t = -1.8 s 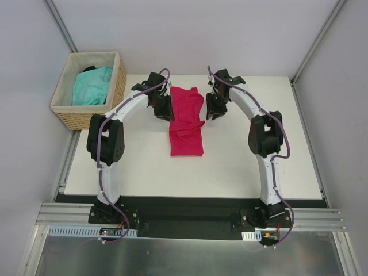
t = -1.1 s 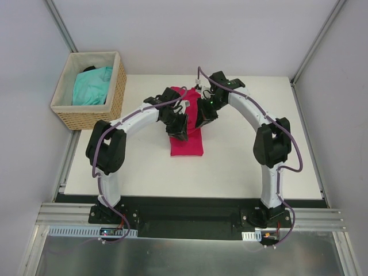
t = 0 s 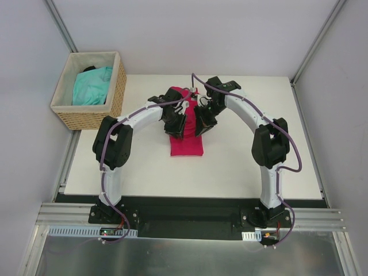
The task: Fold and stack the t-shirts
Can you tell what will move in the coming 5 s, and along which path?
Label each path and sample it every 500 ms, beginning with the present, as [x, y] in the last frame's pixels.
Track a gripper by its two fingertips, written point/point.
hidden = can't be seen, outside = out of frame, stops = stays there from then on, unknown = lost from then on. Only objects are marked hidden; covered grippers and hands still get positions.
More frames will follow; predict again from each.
robot's left gripper: [178, 138]/[183, 139] [180, 135]/[182, 136] [182, 131]/[183, 131] [179, 119]/[179, 119] [178, 118]/[179, 118] [175, 112]/[175, 112] [174, 108]/[179, 108] [173, 112]/[174, 112] [169, 134]/[169, 134] [171, 142]/[171, 142] [170, 142]/[171, 142]
robot's right gripper: [196, 136]/[196, 136] [195, 136]/[200, 135] [195, 135]/[200, 134] [197, 136]/[203, 135] [199, 138]/[204, 137] [199, 136]/[204, 136] [199, 138]/[205, 137] [199, 135]/[203, 135] [194, 138]/[194, 138] [186, 141]/[186, 141] [192, 140]/[192, 140]

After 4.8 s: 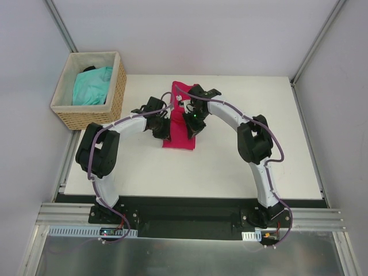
red t-shirt: [182, 116] [182, 116] [178, 127] [175, 132] stops
robot's left gripper: [170, 140]/[171, 140] [171, 143]/[172, 143] [167, 156]/[167, 156] [159, 165]/[159, 165] [166, 141]/[167, 141] [168, 147]/[168, 147] [172, 142]/[172, 142] [174, 136]/[174, 136] [174, 124]/[174, 124] [167, 124]/[167, 124] [163, 143]/[163, 143]
robot's right gripper: [189, 139]/[189, 139] [195, 144]/[195, 144] [200, 145]/[200, 145] [203, 127]/[203, 127] [192, 130]/[192, 130] [183, 134]/[183, 134] [186, 135]/[186, 135] [186, 134]/[196, 131] [187, 135]/[197, 131] stops

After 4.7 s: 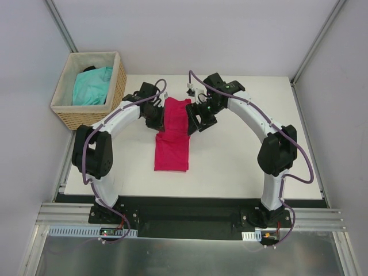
robot's left gripper: [164, 131]/[165, 131] [164, 143]/[165, 143] [168, 145]/[168, 145] [170, 135]/[171, 135] [171, 135]/[171, 136] [170, 119]/[173, 119] [172, 139]/[174, 139] [161, 143]/[169, 145] [167, 148]/[168, 148] [173, 138]/[173, 139] [175, 143]/[176, 143]
robot's right gripper: [189, 135]/[199, 131] [189, 134]/[200, 131] [190, 134]/[201, 131] [191, 135]/[203, 132] [194, 137]/[206, 133] [200, 133]/[212, 130] [197, 125]/[203, 124] [195, 139]/[207, 138] [200, 138]/[213, 135] [203, 136]/[217, 133] [205, 136]/[220, 131]

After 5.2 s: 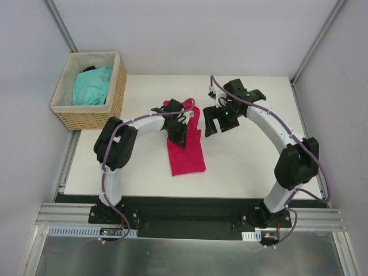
red t-shirt: [185, 137] [184, 146] [183, 153] stops
robot's left gripper: [185, 147]/[186, 147] [189, 156]/[189, 157] [181, 164]/[182, 164] [180, 133]/[183, 134] [181, 106]/[187, 109] [176, 107]/[182, 110] [157, 136]/[164, 138] [157, 152]/[164, 154] [155, 162]/[162, 163] [152, 173]/[159, 174] [157, 176]/[164, 177]
robot's right gripper: [206, 136]/[221, 131] [208, 136]/[223, 130] [207, 131]/[222, 126] [207, 126]/[223, 127] [210, 85]/[226, 87] [217, 91]/[233, 93] [211, 139]/[227, 138] [202, 163]/[216, 159] [202, 174]/[216, 169] [197, 187]/[211, 180] [195, 186]/[209, 181]

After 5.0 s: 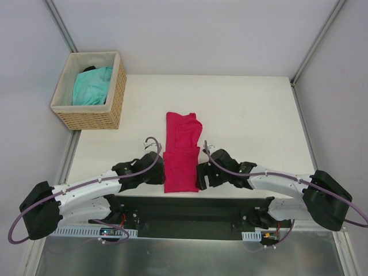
red t-shirt: [182, 152] [182, 152] [182, 152] [182, 152] [182, 152] [182, 152] [182, 152] [182, 151] [182, 145] [182, 139] [182, 133]
robot's left gripper: [158, 177]/[164, 177] [163, 184]/[168, 185] [160, 183]/[166, 184] [159, 182]/[165, 183] [160, 182]/[166, 183] [162, 185]/[168, 186] [165, 187]/[168, 187] [167, 185]/[168, 186] [169, 171]/[169, 171] [164, 141]/[165, 141] [167, 119]/[168, 119]
robot's right gripper: [195, 186]/[209, 181] [191, 193]/[202, 189] [194, 191]/[201, 188] [194, 190]/[199, 187] [195, 189]/[199, 188] [195, 189]/[199, 187] [195, 189]/[199, 187] [198, 187]/[198, 187] [198, 172]/[198, 172] [198, 142]/[198, 142] [196, 119]/[196, 119]

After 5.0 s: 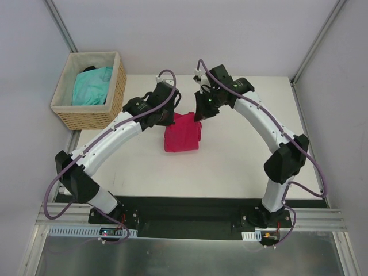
red t-shirt: [182, 133] [181, 130] [186, 136] [193, 148] [194, 150] [193, 148] [194, 148] stops
robot's left gripper: [168, 120]/[168, 120] [160, 112]/[161, 112] [158, 115]/[159, 115] [145, 139]/[146, 139] [149, 134]/[150, 134] [156, 120]/[156, 120] [155, 114]/[156, 114] [155, 112]/[156, 112] [157, 110]/[158, 110] [162, 107]/[163, 107] [179, 122]/[179, 123]
robot's right gripper: [196, 121]/[196, 121] [195, 116]/[195, 116] [200, 116]/[200, 116] [210, 148]/[210, 148] [207, 141]/[207, 141] [202, 134]/[202, 134] [194, 129]/[194, 129] [191, 125]/[191, 125] [194, 124]/[196, 124] [204, 105]/[219, 105] [205, 117]/[205, 117]

